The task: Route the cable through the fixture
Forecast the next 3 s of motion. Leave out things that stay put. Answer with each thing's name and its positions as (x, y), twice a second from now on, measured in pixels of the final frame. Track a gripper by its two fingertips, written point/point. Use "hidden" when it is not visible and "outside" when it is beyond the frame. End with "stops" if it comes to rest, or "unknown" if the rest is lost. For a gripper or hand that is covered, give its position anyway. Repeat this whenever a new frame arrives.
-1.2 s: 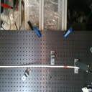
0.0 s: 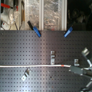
white cable with red marker: (45, 66) (45, 67) (44, 67) (43, 67) (43, 67) stops
robot's right gripper: (86, 69)/(86, 68) (80, 71)/(80, 70) (74, 72)/(74, 71) (71, 71)/(71, 70) (68, 71)/(68, 70) (67, 68)/(68, 67) (67, 69)/(67, 68)

